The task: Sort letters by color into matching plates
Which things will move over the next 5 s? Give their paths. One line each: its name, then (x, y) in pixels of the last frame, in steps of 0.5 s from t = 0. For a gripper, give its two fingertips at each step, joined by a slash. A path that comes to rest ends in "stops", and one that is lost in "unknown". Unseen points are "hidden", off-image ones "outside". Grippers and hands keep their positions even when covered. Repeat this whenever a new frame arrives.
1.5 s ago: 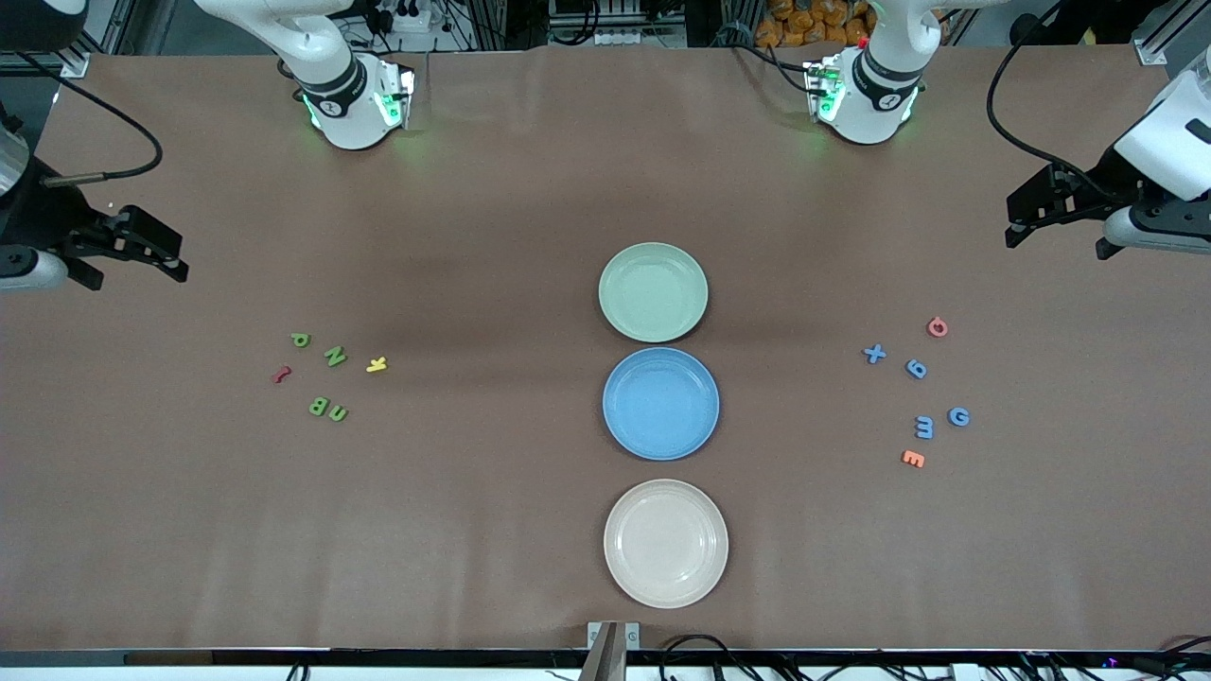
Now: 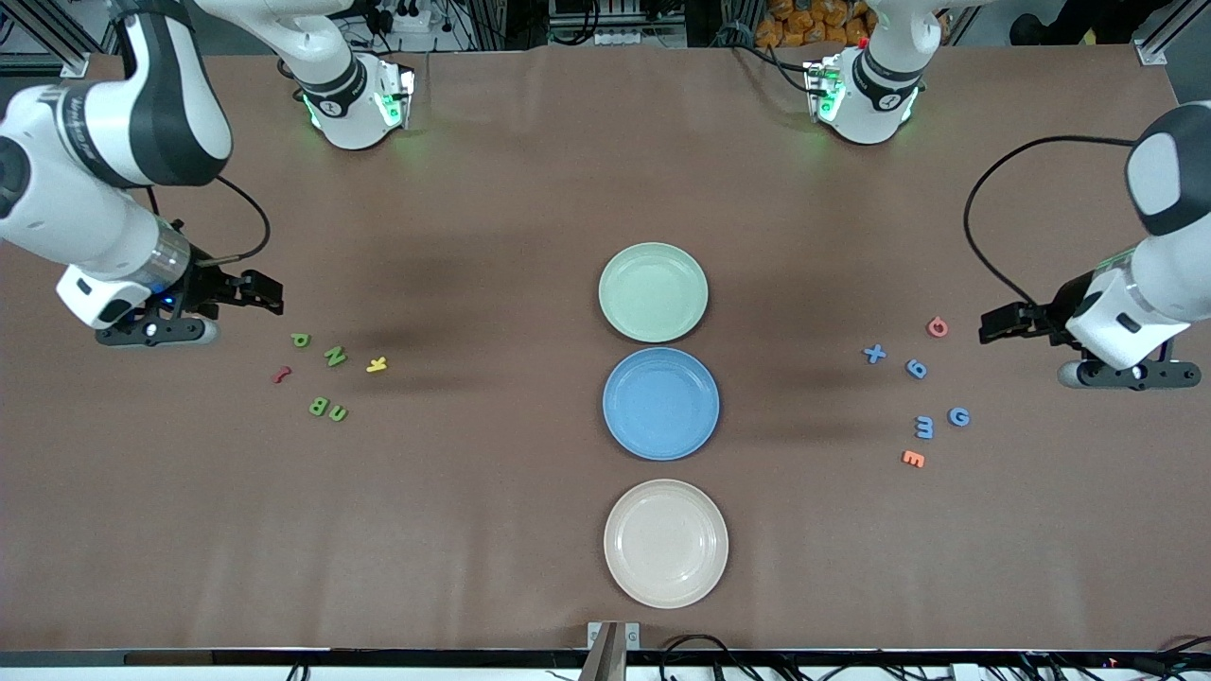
robot's left gripper: (983, 339)/(1047, 339) (947, 357)/(998, 337) (913, 346)/(949, 318) (918, 355)/(948, 323) (909, 368)/(936, 336) (906, 377)/(932, 344) (908, 386)/(934, 352) (912, 391)/(937, 357) (904, 390)/(931, 356) (900, 388)/(927, 354) (906, 380)/(919, 364)
robot's right gripper: (219, 313)/(279, 309) (244, 323)/(297, 323) (261, 339)/(308, 341) (272, 340)/(313, 343) (279, 344)/(314, 347) (283, 344)/(314, 347) (285, 344)/(314, 346) (293, 347)/(306, 348) (292, 348)/(305, 349) (283, 349)/(296, 350) (300, 350)/(313, 351)

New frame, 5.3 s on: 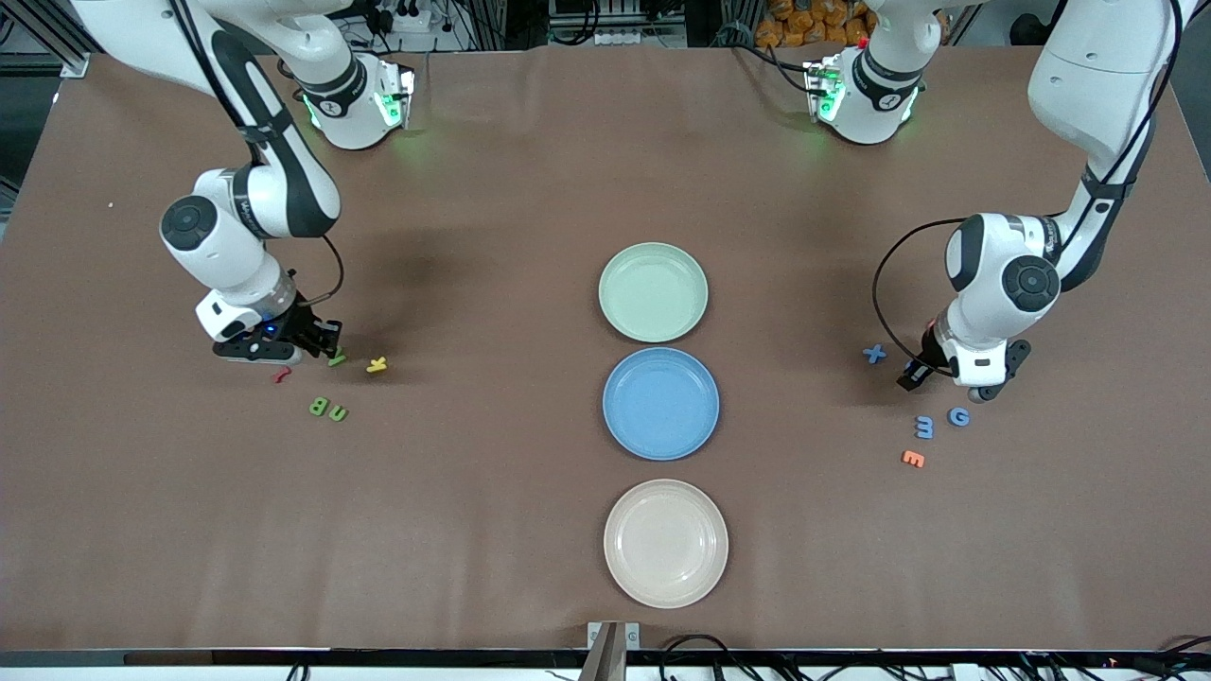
robot's left gripper: (907, 378)/(917, 366) (885, 380)/(895, 368) (857, 382)/(871, 372) (813, 376)/(828, 368) (742, 389)/(758, 381) (700, 403)/(716, 395) (684, 405)/(716, 390) (689, 406)/(735, 387) (757, 416)/(809, 406) (830, 413)/(884, 408) (900, 397)/(955, 399)
robot's right gripper: (319, 353)/(332, 354) (368, 349)/(381, 351) (412, 339)/(425, 341) (462, 325)/(475, 327) (510, 313)/(523, 315) (563, 302)/(576, 304) (598, 289)/(610, 292) (624, 282)/(635, 287) (613, 270)/(649, 287) (554, 300)/(598, 325) (430, 328)/(479, 349)

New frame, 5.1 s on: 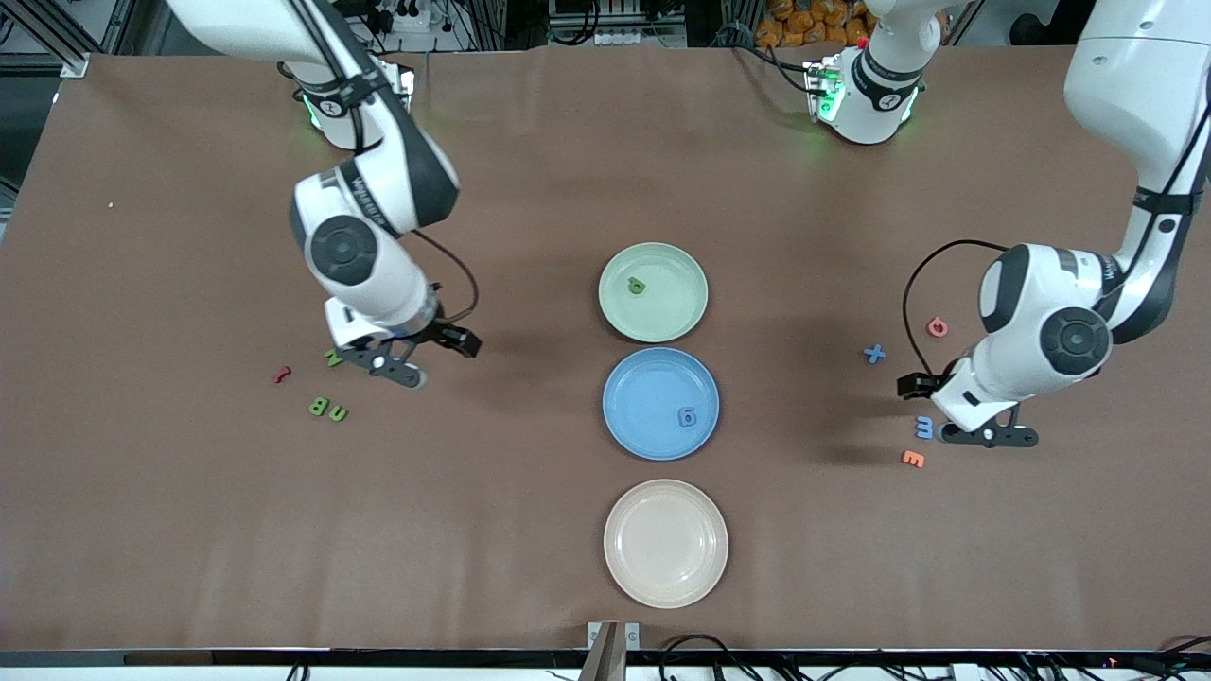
robot's left gripper: (907, 396)/(962, 399) (935, 394)/(988, 394) (940, 403)/(992, 404) (942, 417)/(992, 417) (943, 415)/(993, 417) (945, 414)/(988, 417) (958, 420)/(976, 420) (956, 423)/(975, 424) (945, 429)/(965, 428) (895, 425)/(915, 423) (830, 412)/(850, 409)
robot's right gripper: (418, 330)/(467, 350) (313, 356)/(364, 354) (268, 375)/(319, 355) (292, 367)/(334, 347) (313, 366)/(349, 348) (319, 366)/(352, 350) (318, 365)/(348, 351) (322, 365)/(345, 354) (324, 361)/(340, 353) (313, 356)/(330, 347) (317, 353)/(335, 345)

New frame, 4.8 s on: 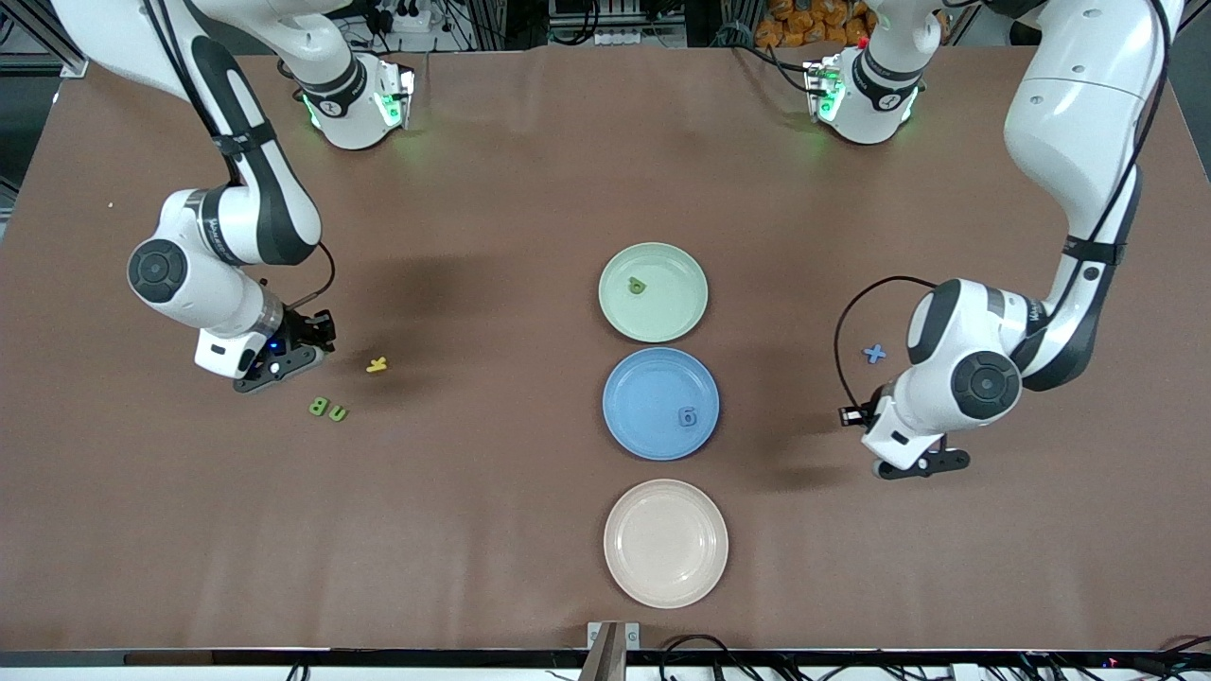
robot's left gripper: (853, 419)/(872, 415) (804, 405)/(823, 402) (716, 384)/(736, 382) (676, 381)/(696, 378) (672, 393)/(724, 387) (715, 403)/(771, 398) (761, 394)/(816, 386) (792, 388)/(848, 378) (845, 394)/(908, 383) (887, 375)/(951, 367) (889, 356)/(949, 351)
robot's right gripper: (312, 354)/(330, 346) (326, 352)/(344, 346) (361, 349)/(380, 345) (406, 345)/(425, 342) (468, 345)/(486, 343) (547, 328)/(566, 329) (611, 299)/(629, 301) (634, 286)/(651, 289) (631, 286)/(661, 292) (603, 299)/(640, 309) (522, 335)/(561, 346)

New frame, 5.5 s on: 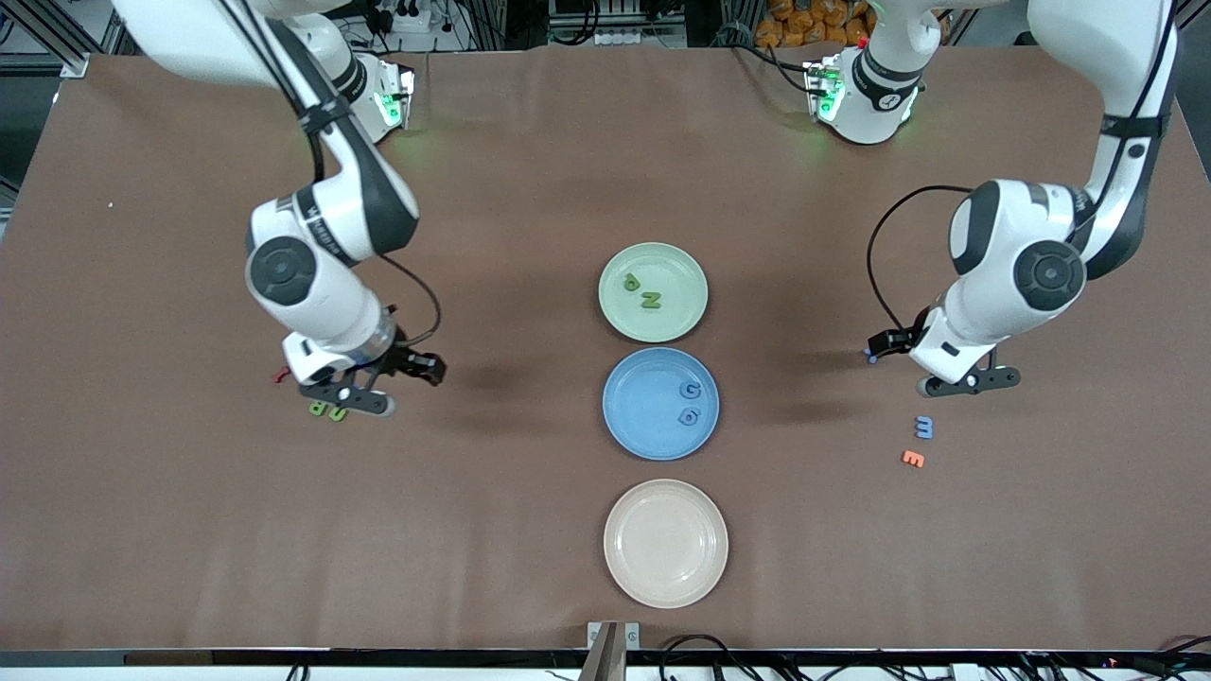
robot's left gripper: (880, 352)/(934, 345) (863, 363)/(913, 354) (862, 360)/(909, 349) (853, 363)/(897, 350) (852, 364)/(894, 347) (853, 366)/(893, 346) (859, 373)/(896, 350) (858, 369)/(894, 346) (857, 367)/(894, 344) (859, 365)/(888, 347) (867, 362)/(880, 353)
robot's right gripper: (400, 370)/(440, 380) (313, 390)/(351, 398) (313, 405)/(347, 421) (326, 410)/(354, 430) (328, 414)/(355, 432) (327, 414)/(353, 429) (328, 410)/(355, 424) (332, 410)/(353, 421) (338, 413)/(349, 419) (366, 410)/(378, 414) (454, 385)/(467, 386)

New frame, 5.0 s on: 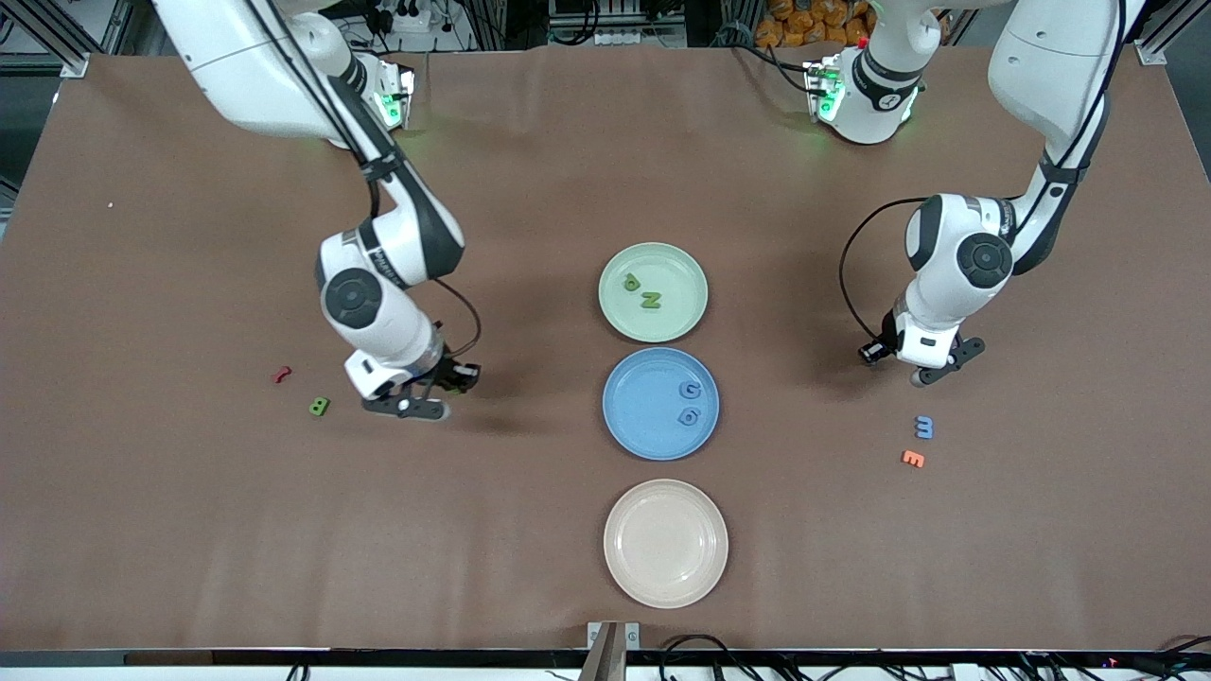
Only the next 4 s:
robot's left gripper: (867, 362)/(880, 353) (859, 371)/(874, 363) (838, 392)/(853, 385) (755, 394)/(771, 387) (682, 397)/(698, 391) (657, 407)/(682, 399) (682, 420)/(728, 404) (718, 410)/(770, 401) (774, 411)/(829, 409)
robot's right gripper: (447, 387)/(461, 389) (536, 343)/(549, 344) (613, 277)/(626, 278) (616, 265)/(640, 267) (549, 284)/(598, 299) (450, 303)/(501, 320) (331, 335)/(377, 358) (316, 361)/(356, 385) (300, 372)/(338, 391)

